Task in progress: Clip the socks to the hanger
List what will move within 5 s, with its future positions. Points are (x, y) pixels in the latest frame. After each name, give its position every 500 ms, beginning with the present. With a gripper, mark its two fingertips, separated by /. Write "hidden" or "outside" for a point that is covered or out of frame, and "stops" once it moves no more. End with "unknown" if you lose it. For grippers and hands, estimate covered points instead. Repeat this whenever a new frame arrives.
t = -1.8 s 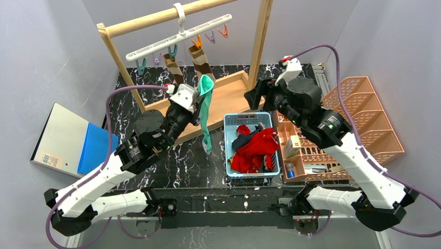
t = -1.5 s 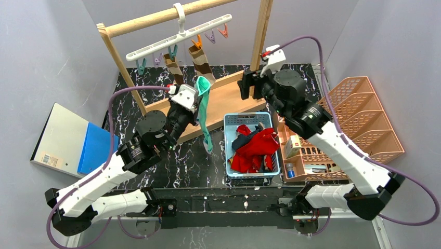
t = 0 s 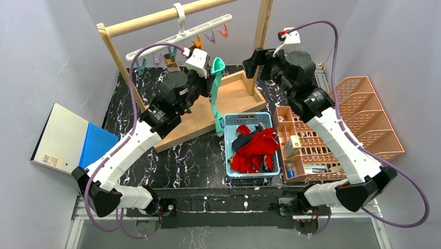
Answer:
teal sock: (217, 94) (216, 95) (215, 97) (214, 100) (214, 101) (214, 103) (214, 102) (214, 101) (214, 97) (215, 94) (216, 92)
robot's left gripper: (211, 72)/(212, 73) (209, 75)/(210, 76) (209, 73)/(211, 73) (209, 78)/(210, 78) (209, 81)/(210, 82) (208, 81)/(210, 82) (208, 81)/(209, 82) (208, 78)/(209, 79) (210, 61)/(212, 62) (216, 66)/(217, 66) (214, 64)/(216, 65)
robot's right gripper: (244, 61)/(265, 59) (239, 53)/(257, 48) (228, 50)/(243, 43) (221, 41)/(235, 34) (218, 35)/(231, 28) (217, 30)/(230, 24) (219, 27)/(226, 23) (218, 28)/(224, 25) (218, 27)/(224, 26) (217, 30)/(222, 28) (215, 31)/(224, 29)

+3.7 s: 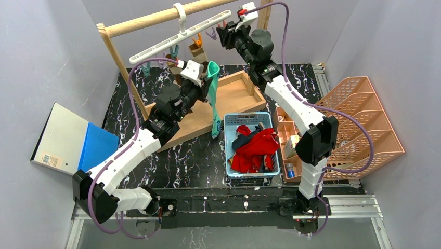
teal sock: (214, 98) (215, 96) (215, 93) stops
robot's left gripper: (208, 76)/(210, 76) (211, 61)/(212, 61) (215, 66)/(217, 66) (214, 64)/(216, 65) (214, 64)/(216, 65) (214, 64)/(216, 65) (214, 64)/(215, 65) (214, 64)/(215, 64) (214, 64)/(215, 65) (213, 66)/(214, 67) (211, 67)/(213, 68)
robot's right gripper: (218, 27)/(224, 25) (218, 28)/(223, 27) (217, 30)/(222, 28) (214, 32)/(225, 29) (218, 31)/(229, 28) (220, 30)/(233, 26) (219, 40)/(230, 34) (221, 35)/(233, 27) (221, 30)/(233, 22) (217, 29)/(229, 21) (216, 29)/(228, 22)

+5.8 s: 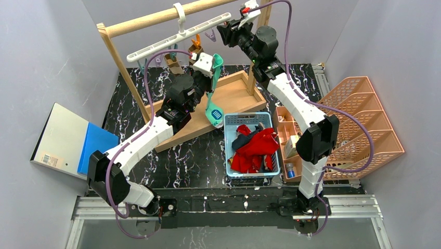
teal sock: (215, 91) (215, 85) (214, 79) (213, 80) (212, 82) (210, 86) (209, 85) stops
white clip hanger: (180, 36) (174, 39) (166, 41) stops
brown striped sock: (177, 77) (173, 78) (166, 80) (161, 81) (164, 81) (161, 82) (167, 81) stops
brown striped sock: (200, 69) (196, 70) (191, 72) stops
robot's left gripper: (211, 67)/(213, 68) (211, 64)/(212, 64) (208, 56)/(209, 56) (207, 57)/(208, 58) (206, 59)/(207, 60) (205, 64)/(206, 64) (203, 62)/(204, 62) (201, 64)/(203, 64) (200, 66)/(201, 66) stops
robot's right gripper: (219, 26)/(225, 22) (215, 26)/(221, 24) (206, 30)/(212, 28) (207, 29)/(213, 28) (206, 31)/(212, 30) (204, 34)/(211, 32) (202, 37)/(215, 33) (223, 33)/(236, 27) (217, 40)/(230, 30) (210, 45)/(223, 33) (209, 39)/(222, 27)

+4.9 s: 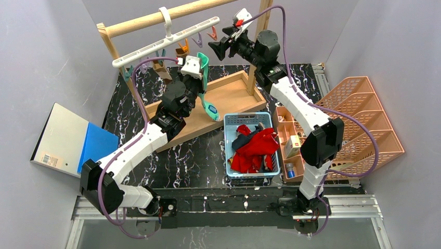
robot's left gripper: (199, 67)/(201, 68) (199, 68)/(201, 69) (198, 71)/(200, 72) (198, 71)/(200, 72) (198, 71)/(200, 72) (199, 71)/(200, 72) (199, 71)/(200, 72) (200, 64)/(201, 64) (205, 62)/(206, 62) (203, 59)/(205, 59) (203, 58)/(205, 58)
robot's right gripper: (209, 42)/(222, 30) (208, 39)/(221, 27) (205, 37)/(218, 25) (203, 35)/(215, 26) (204, 35)/(215, 25) (205, 33)/(213, 26) (205, 30)/(211, 26) (205, 27)/(211, 24) (204, 29)/(209, 27) (204, 31)/(210, 30) (204, 32)/(210, 31)

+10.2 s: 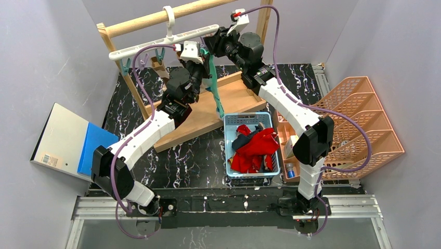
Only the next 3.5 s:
teal sock: (213, 83) (211, 83) (209, 84) (209, 85) (208, 85) (206, 85) (204, 86) (202, 88)
white clip hanger: (165, 41) (167, 41) (169, 40) (170, 40) (170, 40) (172, 40) stops
robot's left gripper: (204, 53)/(206, 53) (202, 52)/(203, 52) (200, 51)/(201, 52) (201, 55)/(202, 55) (202, 58)/(204, 59) (199, 66)/(200, 66) (196, 68)/(198, 68) (194, 72)/(195, 72)
robot's right gripper: (205, 38)/(210, 37) (207, 38)/(213, 38) (208, 40)/(213, 40) (208, 38)/(213, 39) (207, 40)/(213, 40) (205, 40)/(215, 41) (212, 44)/(225, 41) (222, 42)/(239, 34)

